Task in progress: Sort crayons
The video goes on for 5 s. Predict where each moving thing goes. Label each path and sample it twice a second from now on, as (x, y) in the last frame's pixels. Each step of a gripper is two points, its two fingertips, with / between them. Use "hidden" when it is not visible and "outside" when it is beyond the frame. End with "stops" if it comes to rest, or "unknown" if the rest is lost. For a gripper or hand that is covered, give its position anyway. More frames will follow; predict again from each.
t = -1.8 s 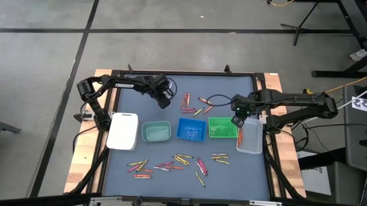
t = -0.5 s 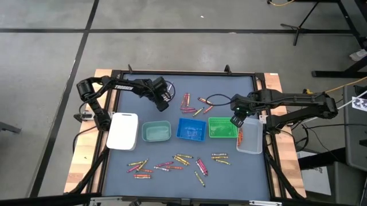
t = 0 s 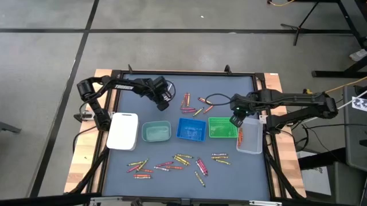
robot's left gripper: (163, 99)/(163, 99) (166, 96)/(166, 96) (156, 109)/(156, 109) (155, 124)/(155, 124) (156, 125)/(156, 129) (169, 107)/(171, 112) (162, 99)/(164, 102) (163, 103)/(164, 105) (162, 104)/(163, 105) (163, 104)/(163, 104) (171, 104)/(171, 104)
robot's right gripper: (235, 114)/(237, 110) (231, 110)/(234, 107) (224, 105)/(226, 101) (226, 108)/(228, 104) (222, 108)/(225, 104) stops

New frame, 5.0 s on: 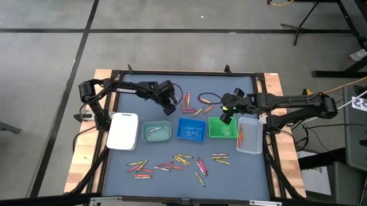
robot's left gripper: (171, 104)/(171, 104) (179, 114)/(179, 114) (161, 128)/(161, 129) (150, 130)/(151, 130) (151, 125)/(152, 128) (152, 124)/(153, 128) (152, 124)/(153, 128) (152, 124)/(153, 128) (152, 124)/(153, 128) (152, 124)/(153, 128) (162, 125)/(162, 129)
robot's right gripper: (220, 107)/(223, 103) (221, 107)/(223, 103) (218, 106)/(220, 102) (211, 104)/(212, 99) (207, 95)/(209, 91) (207, 97)/(208, 94) (207, 100)/(208, 96) (206, 101)/(207, 98) (206, 102)/(208, 99) (207, 100)/(209, 97) (208, 99)/(208, 98)

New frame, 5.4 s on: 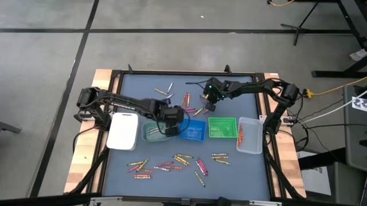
robot's left gripper: (175, 116)/(176, 120) (177, 104)/(178, 109) stops
robot's right gripper: (208, 98)/(208, 98) (209, 96)/(209, 96) (207, 98)/(208, 96) (206, 98)/(208, 95) (208, 102)/(210, 98) (208, 102)/(209, 99) (209, 101)/(209, 100) (210, 99)/(210, 99) (216, 101)/(216, 101) (225, 115)/(225, 115) (226, 124)/(226, 122)

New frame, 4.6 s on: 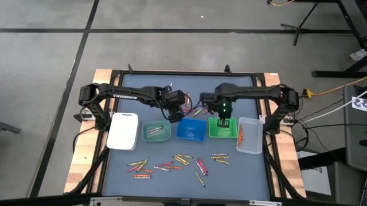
robot's left gripper: (177, 103)/(178, 107) (178, 103)/(179, 107) (186, 101)/(187, 105) (191, 97)/(192, 101) (200, 95)/(200, 99) (203, 95)/(203, 99) (193, 105)/(193, 109) (190, 110)/(190, 114) (189, 109)/(189, 112) (187, 109)/(187, 113) (185, 110)/(185, 114)
robot's right gripper: (226, 117)/(226, 117) (226, 124)/(226, 122) (230, 125)/(230, 120) (230, 123)/(230, 119) (227, 125)/(227, 121) (225, 125)/(225, 121) stops

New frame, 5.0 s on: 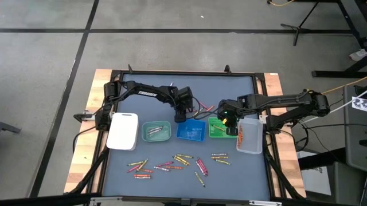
magenta crayon: (189, 112) (189, 112) (190, 112) (190, 110) (190, 109) (190, 107) (192, 108) (192, 124) (192, 129) stops
robot's left gripper: (185, 110)/(185, 114) (186, 109)/(186, 113) (187, 109)/(187, 112) (187, 110)/(187, 111) (187, 110)/(187, 110) (188, 108)/(188, 108) (190, 111)/(190, 111) (190, 127)/(190, 128) (190, 126)/(190, 129) (192, 123)/(191, 128) (194, 121)/(194, 125)
robot's right gripper: (224, 125)/(224, 120) (224, 125)/(224, 120) (224, 125)/(224, 120) (224, 125)/(224, 120) (224, 125)/(224, 120) (224, 125)/(224, 120) (224, 125)/(224, 120) (223, 125)/(224, 120) (223, 125)/(223, 120) (222, 124)/(222, 119) (217, 115)/(217, 110)

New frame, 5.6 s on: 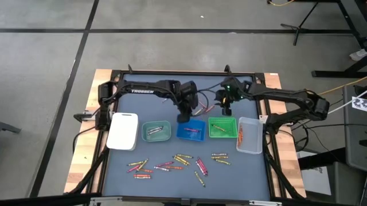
yellow crayon: (219, 128) (219, 128) (219, 123) (219, 120) stops
orange crayon: (208, 109) (208, 109) (209, 109) (209, 109) (209, 109) (211, 107) (214, 105) (218, 110) (224, 124) (233, 135) (240, 138)
robot's left gripper: (192, 112)/(192, 115) (192, 100)/(192, 102) (192, 99)/(192, 101) (192, 99)/(192, 101) (192, 99)/(192, 101) (185, 98)/(185, 100) (181, 92)/(181, 94) (176, 87)/(176, 89) (176, 88)/(177, 90) stops
robot's right gripper: (215, 105)/(215, 101) (214, 106)/(214, 102) (212, 110)/(212, 106) (212, 110)/(212, 107) (213, 110)/(213, 109) (214, 110)/(213, 109) (214, 106)/(214, 105) (223, 108)/(223, 107) (228, 128)/(228, 127) (242, 139)/(242, 138) (254, 143)/(254, 142)

